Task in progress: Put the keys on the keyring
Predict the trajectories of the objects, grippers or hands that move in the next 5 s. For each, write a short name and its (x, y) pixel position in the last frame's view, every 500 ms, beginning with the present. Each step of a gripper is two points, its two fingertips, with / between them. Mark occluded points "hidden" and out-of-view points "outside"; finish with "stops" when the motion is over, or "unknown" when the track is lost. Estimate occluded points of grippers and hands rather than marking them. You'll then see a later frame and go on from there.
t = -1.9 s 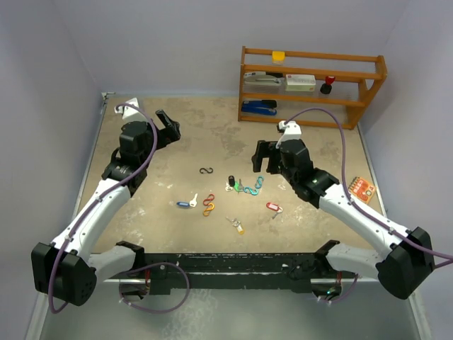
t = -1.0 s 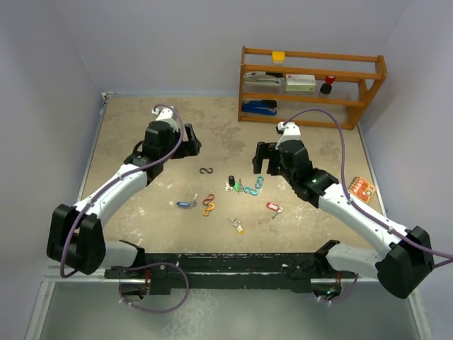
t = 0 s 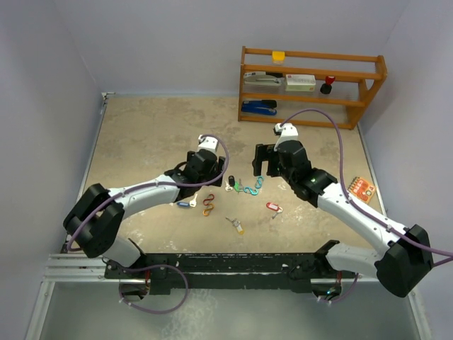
robot's left gripper: (201, 171)/(219, 175) (207, 173)/(225, 177) (211, 173)/(229, 177) (212, 173)/(230, 177) (205, 172)/(223, 175) (203, 189)/(218, 194) (205, 194)/(217, 199) (204, 195)/(215, 199) (205, 196)/(213, 199) (204, 197)/(213, 200) (207, 198)/(209, 199)

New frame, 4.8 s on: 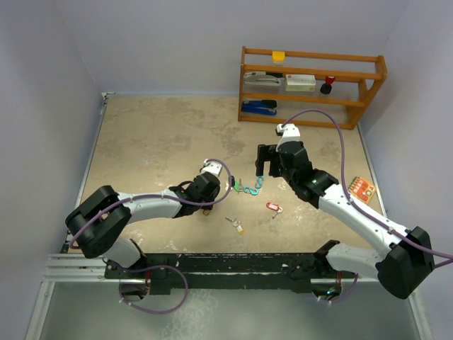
robot's left gripper: (204, 197)/(211, 200) (207, 197)/(208, 198) (209, 174)/(210, 174) (211, 132)/(213, 132) (204, 140)/(206, 140) (201, 139)/(202, 139) (200, 140)/(201, 140) (199, 140)/(200, 140) (200, 142)/(202, 142) (210, 144)/(211, 144) (224, 150)/(225, 150)
robot's right gripper: (257, 162)/(281, 159) (257, 162)/(282, 159) (252, 172)/(274, 167) (241, 183)/(253, 179) (235, 190)/(244, 187) (236, 191)/(242, 189) (237, 191)/(240, 190) (240, 191)/(240, 191) (245, 179)/(245, 179) (245, 176)/(245, 176) (237, 181)/(237, 181)

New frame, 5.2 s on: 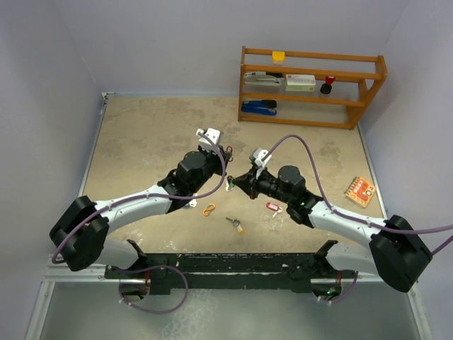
red S-shaped carabiner: (229, 154) (233, 160) (234, 163) (234, 165) stops
robot's left gripper: (230, 152)/(231, 153) (234, 159)/(235, 160) (234, 162)/(235, 162) (236, 164)/(237, 165) (235, 165)/(236, 166) stops

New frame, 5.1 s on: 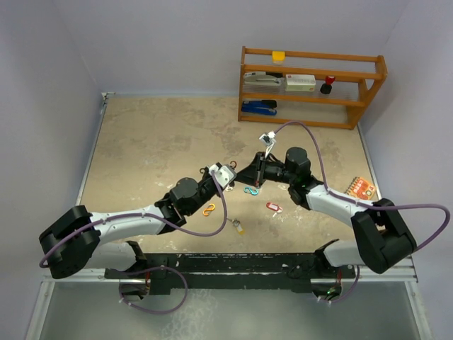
key with green tag: hidden hidden hidden hidden hidden hidden hidden (190, 152) hidden hidden (175, 151)
robot's left gripper: (234, 168)/(235, 169) (233, 170)/(234, 171) (232, 171)/(233, 172) (231, 170)/(232, 171) (229, 167)/(230, 168) (205, 152)/(206, 152) (183, 142)/(184, 143) (178, 142)/(179, 142) (175, 139)/(176, 139) (169, 137)/(175, 136) (165, 133)/(180, 128)
robot's right gripper: (232, 177)/(232, 177) (232, 178)/(232, 178) (231, 179)/(231, 179) (230, 178)/(230, 178) (230, 179)/(232, 178) (238, 171)/(252, 167) (245, 170)/(264, 166) stops

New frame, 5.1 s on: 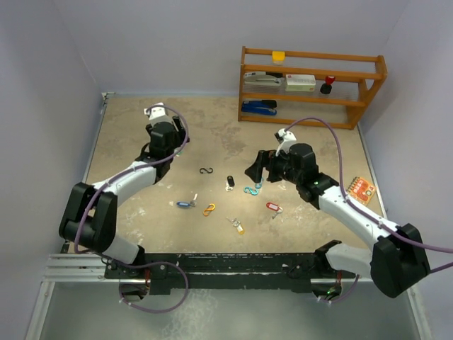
robot's left gripper: (169, 134)/(185, 130) (184, 168)/(196, 167) (189, 176)/(201, 176) (197, 170)/(209, 170) (200, 168)/(213, 169) (201, 168)/(214, 168) (205, 169)/(218, 170) (210, 176)/(223, 176) (200, 175)/(214, 176) (202, 174)/(214, 176) (209, 171)/(220, 174)

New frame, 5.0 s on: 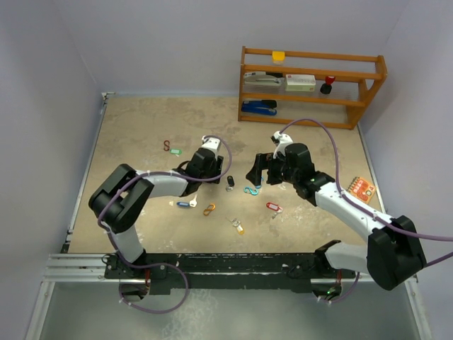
robot's left gripper: (209, 171)/(220, 174) (211, 170)/(218, 172) (213, 171)/(214, 171) (210, 172)/(211, 172) (205, 148)/(206, 148) (200, 139)/(201, 139) (197, 143)/(198, 143) stops
robot's right gripper: (247, 176)/(266, 172) (247, 176)/(266, 172) (247, 176)/(266, 172) (247, 176)/(266, 172) (237, 184)/(253, 179) (234, 203)/(247, 196) (238, 219)/(247, 214) (234, 217)/(241, 213) (234, 218)/(239, 214) stops

